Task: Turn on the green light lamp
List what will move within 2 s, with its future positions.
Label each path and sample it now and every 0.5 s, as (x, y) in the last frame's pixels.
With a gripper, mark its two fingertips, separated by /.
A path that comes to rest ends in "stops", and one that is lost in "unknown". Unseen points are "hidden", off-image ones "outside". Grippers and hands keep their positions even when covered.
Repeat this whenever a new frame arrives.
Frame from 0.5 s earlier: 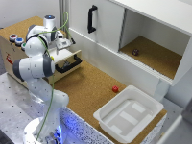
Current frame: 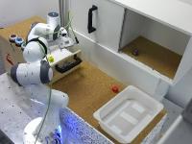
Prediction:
gripper: (62, 47)/(51, 50) (63, 47)/(52, 49) (55, 39)/(45, 43) (39, 31)/(30, 36) (34, 29)/(25, 34)

